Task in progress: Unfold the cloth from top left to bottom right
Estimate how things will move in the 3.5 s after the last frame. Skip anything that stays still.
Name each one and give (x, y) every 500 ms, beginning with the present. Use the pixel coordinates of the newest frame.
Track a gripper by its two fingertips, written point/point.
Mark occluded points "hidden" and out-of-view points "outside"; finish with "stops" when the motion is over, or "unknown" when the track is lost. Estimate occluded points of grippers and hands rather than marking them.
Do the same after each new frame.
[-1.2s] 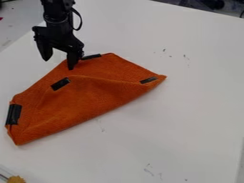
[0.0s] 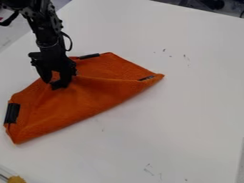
orange cloth with black tape: (76, 94) (71, 93) (69, 94) (68, 99) (69, 106) (71, 111) stops
black robot gripper: (47, 82)/(65, 86) (51, 82)/(58, 84) (49, 80)/(54, 81) (51, 109)/(57, 109) (58, 135)/(69, 135) (63, 152)/(81, 152) (61, 155)/(88, 158) (58, 159)/(95, 163)

